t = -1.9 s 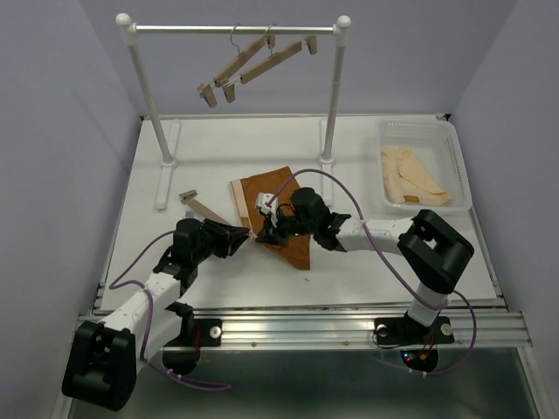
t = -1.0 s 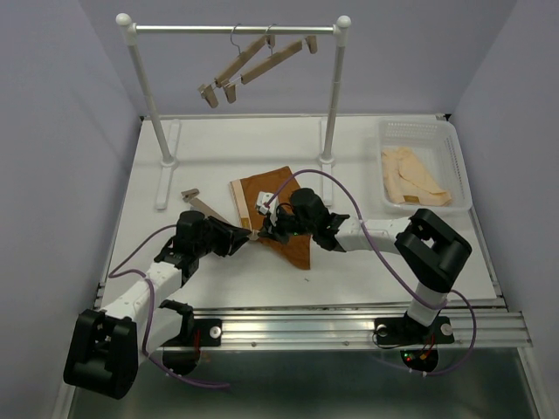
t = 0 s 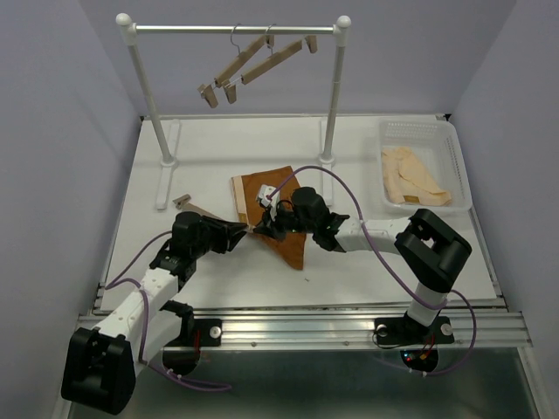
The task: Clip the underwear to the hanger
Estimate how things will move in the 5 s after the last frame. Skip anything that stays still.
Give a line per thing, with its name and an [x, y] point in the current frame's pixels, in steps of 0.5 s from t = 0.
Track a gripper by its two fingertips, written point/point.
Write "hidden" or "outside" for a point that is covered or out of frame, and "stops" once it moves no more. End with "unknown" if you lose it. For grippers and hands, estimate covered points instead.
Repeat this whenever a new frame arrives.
robot's left gripper: [244, 231]/[244, 224] [244, 231]/[244, 223] [245, 234]/[246, 227] [245, 238]/[247, 231] [246, 240]/[247, 233] [246, 239]/[248, 232] [246, 240]/[248, 233] [247, 241]/[249, 234] [248, 245]/[251, 235] [248, 252]/[254, 232] [240, 250]/[249, 225]
robot's right gripper: [252, 230]/[252, 230] [250, 233]/[250, 233] [254, 233]/[254, 233] [255, 239]/[255, 239] [254, 238]/[254, 238] [251, 240]/[251, 240] [249, 241]/[249, 241] stops

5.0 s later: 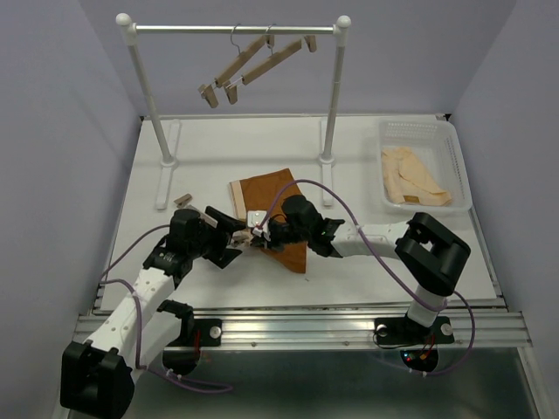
brown underwear with beige waistband: [273, 216] [276, 219] [277, 223] [277, 226] [278, 226] [279, 224] [281, 220] [282, 218] [280, 223] [275, 236] [275, 243]
wooden clip hanger: [213, 223] [213, 229] [215, 233] [217, 236] [220, 235] [223, 233] [225, 232] [222, 226] [221, 230] [225, 230] [232, 228]
robot's left gripper: [240, 250]/[249, 225] [224, 259]/[232, 232] [214, 264]/[220, 236] [208, 251]/[213, 224] [201, 254]/[210, 227] [195, 257]/[208, 230] [195, 237]/[207, 211] [197, 236]/[208, 211] [209, 224]/[212, 216] [211, 215]/[213, 212] [218, 206]/[220, 204]
robot's right gripper: [249, 245]/[249, 245] [257, 252]/[257, 252] [259, 253]/[259, 253] [260, 256]/[260, 256] [263, 252]/[263, 252] [270, 246]/[270, 246] [273, 240]/[273, 240] [270, 232]/[270, 232] [267, 237]/[267, 237] [266, 252]/[272, 230] [241, 227]/[249, 201]

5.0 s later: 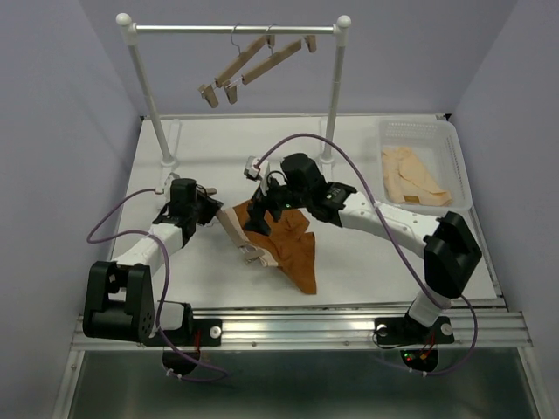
brown underwear with beige waistband: [275, 243] [282, 245] [284, 246] [283, 245] [282, 243] [283, 241] stops
wooden clip hanger: [231, 228] [237, 230] [241, 227] [247, 222] [249, 220] [247, 218] [245, 217] [243, 217] [242, 216] [242, 216] [240, 223]
robot's left gripper: [218, 206]/[220, 204] [228, 207]/[230, 204] [232, 207]/[234, 204] [241, 199]/[243, 197] [238, 202]/[255, 185] [216, 206]/[232, 188] [215, 196]/[229, 179] [217, 189]/[226, 177] [214, 186]/[221, 176] [213, 184]/[216, 179] [212, 187]/[216, 182]
robot's right gripper: [241, 227]/[249, 201] [238, 232]/[253, 214] [238, 246]/[251, 233] [246, 237]/[253, 233] [249, 233]/[256, 230] [251, 235]/[257, 231] [249, 237]/[255, 234] stops

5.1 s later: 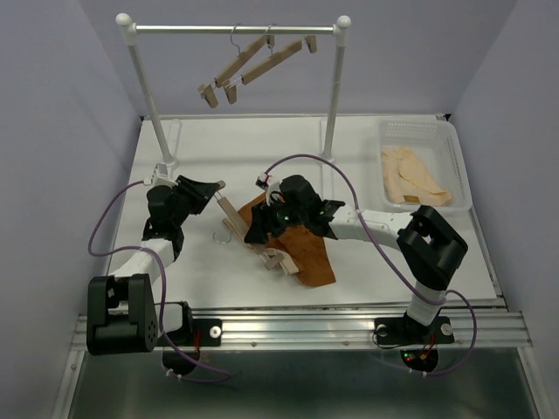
brown underwear with beige waistband: [287, 241] [287, 242] [288, 242] [290, 243] [298, 248] [300, 250] [299, 250] [298, 250] [297, 251] [299, 253] [299, 255]
wooden clip hanger: [239, 224] [241, 232] [241, 238] stops
robot's left gripper: [213, 188]/[217, 184] [215, 191]/[219, 187] [214, 201]/[217, 197] [216, 203]/[219, 199] [226, 193]/[229, 190] [235, 192]/[238, 189] [236, 191]/[239, 189] stops
robot's right gripper: [244, 241]/[255, 232] [246, 231]/[260, 214] [248, 206]/[266, 198] [249, 207]/[268, 204] [285, 205]/[308, 205] [268, 196]/[280, 176] [263, 211]/[270, 193] [259, 209]/[266, 191] [249, 210]/[256, 191] [254, 207]/[257, 198] [257, 200]/[257, 200]

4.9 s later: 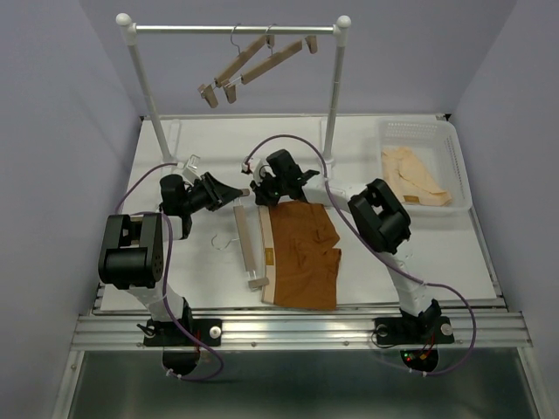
brown underwear with beige waistband: [299, 255] [298, 257] [298, 259] [299, 259] [299, 251] [300, 249] [301, 249] [302, 248] [303, 247] [306, 246] [311, 242]
wooden clip hanger: [245, 237] [245, 239] [245, 240] [245, 240] [249, 238] [251, 237] [252, 237] [254, 237] [257, 238] [258, 238] [263, 236]
robot's left gripper: [239, 193]/[242, 191] [239, 194]/[242, 192] [240, 196]/[243, 193] [240, 196]/[243, 193] [245, 193]/[248, 192] [248, 192]/[251, 191] [250, 192]/[253, 191] [251, 191]/[254, 191] [253, 193]/[256, 192] stops
robot's right gripper: [256, 202]/[256, 202] [257, 206]/[262, 196] [260, 211]/[265, 201] [265, 210]/[265, 210] [264, 192]/[264, 192] [266, 191]/[266, 191] [267, 190]/[267, 190] [267, 190]/[267, 190] [267, 189]/[267, 189] [273, 187]/[273, 187] [276, 182]/[276, 182]

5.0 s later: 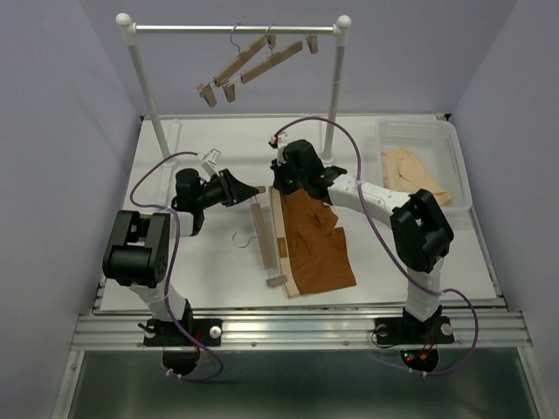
brown underwear with beige waistband: [311, 242] [312, 242] [313, 242] [313, 238] [306, 231] [304, 230] [303, 235] [303, 235] [302, 234] [303, 234] [307, 232]
wooden clip hanger: [263, 236] [266, 236] [269, 237] [268, 232] [264, 222] [263, 219] [262, 223] [261, 223] [261, 222] [261, 223] [266, 223]
robot's left gripper: [255, 192]/[258, 191] [259, 191]/[262, 191] [264, 194]/[268, 193] [264, 193]/[268, 193] [268, 202]/[279, 200] [244, 194]/[263, 190] [235, 229]/[253, 223] [242, 242]/[258, 237] [247, 245]/[263, 240] [257, 242]/[270, 241] [265, 238]/[267, 238]
robot's right gripper: [276, 182]/[276, 182] [275, 182]/[275, 182] [276, 182]/[276, 182] [275, 182]/[275, 182] [274, 168]/[274, 168] stops

